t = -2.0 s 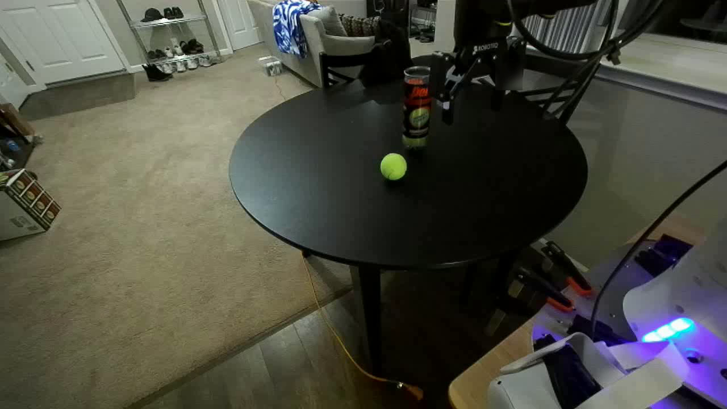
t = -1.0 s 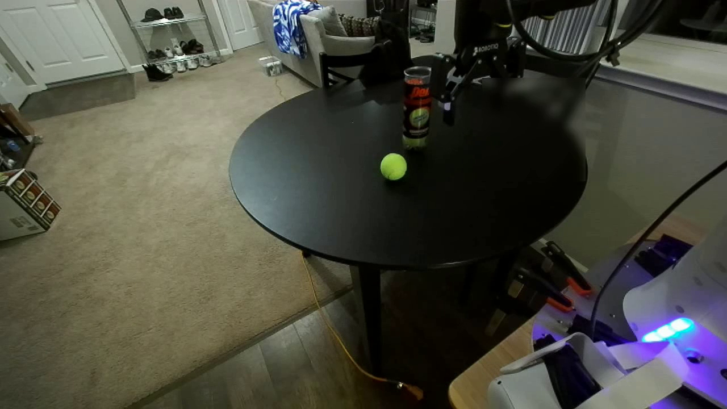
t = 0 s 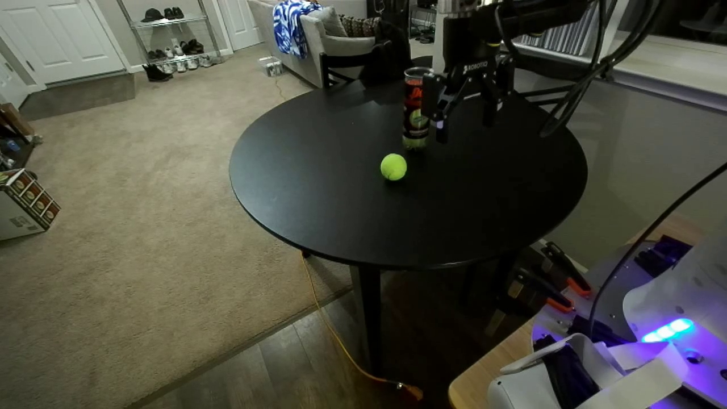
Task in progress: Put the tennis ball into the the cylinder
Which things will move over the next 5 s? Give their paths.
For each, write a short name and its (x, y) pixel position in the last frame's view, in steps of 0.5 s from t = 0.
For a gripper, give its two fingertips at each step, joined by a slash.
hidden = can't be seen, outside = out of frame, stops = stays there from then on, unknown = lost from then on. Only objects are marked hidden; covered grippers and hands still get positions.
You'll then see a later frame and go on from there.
gripper: (488, 126)/(444, 140) (440, 160)/(400, 181) (397, 158)/(361, 178) (402, 127)/(372, 142) (423, 114)/(399, 125) (424, 113)/(401, 123) (423, 114)/(401, 124) (424, 118)/(402, 128) (418, 122)/(396, 134) (409, 133)/(386, 147) (404, 142)/(382, 156)

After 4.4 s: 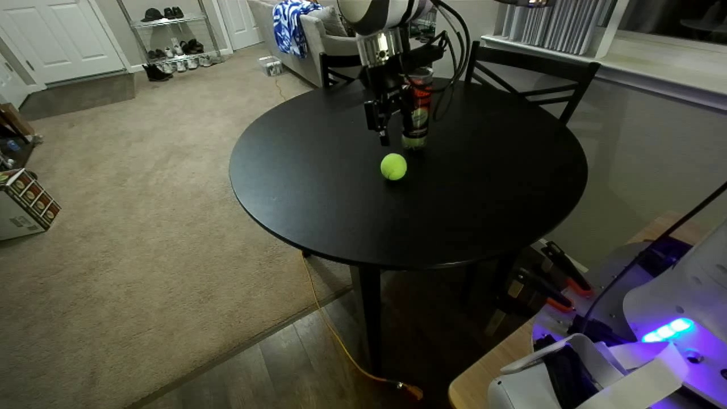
gripper: (410, 131)/(387, 145) (405, 140)/(383, 154) (403, 146)/(382, 160) (403, 146)/(382, 161) (408, 146)/(387, 160) (414, 149)/(392, 163) (411, 148)/(389, 161) (407, 153)/(386, 166) stops

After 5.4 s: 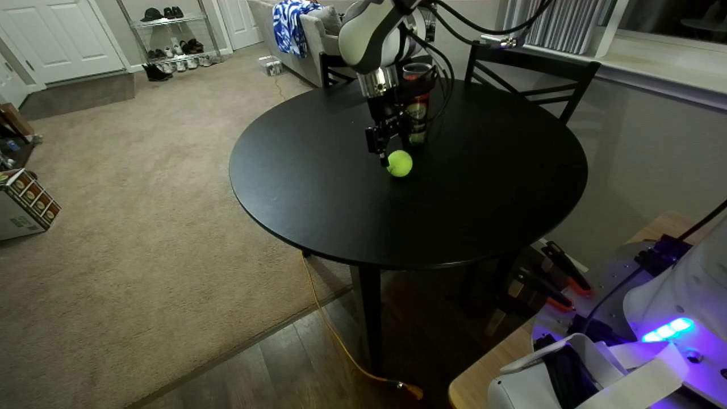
yellow-green tennis ball: (399, 164) (399, 164) (399, 164) (399, 164) (401, 163) (395, 158) (383, 126) (381, 87) (391, 65) (400, 48) (409, 32)
gripper: (408, 152)/(387, 166) (413, 153)/(392, 166) (413, 153)/(393, 166) (415, 160)/(395, 173) (413, 166)/(398, 175) (408, 162)/(393, 171) (395, 132)/(378, 144) (395, 87)/(376, 100) (408, 70)/(388, 83) (412, 49)/(391, 61) (422, 36)/(402, 46)

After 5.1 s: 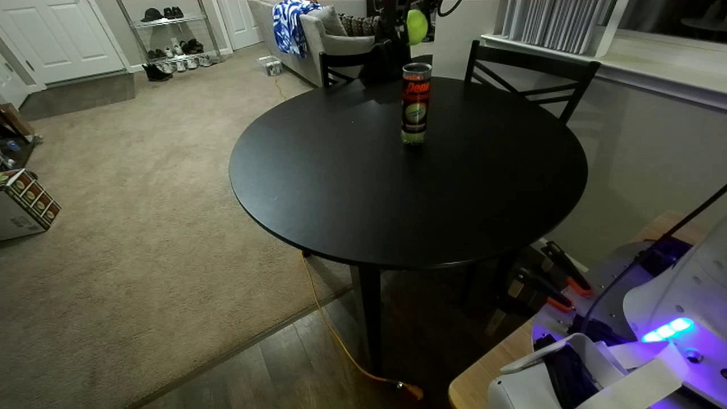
yellow-green tennis ball: (411, 27) (413, 32) (415, 38) (416, 48) (416, 61) (417, 74) (417, 78) stops
gripper: (427, 34)/(407, 43) (430, 38)/(411, 47) (429, 45)/(410, 53) (432, 49)/(414, 56) (428, 54)/(412, 61) (429, 53)/(411, 61) (433, 47)/(410, 57) (421, 50)/(399, 61) stops

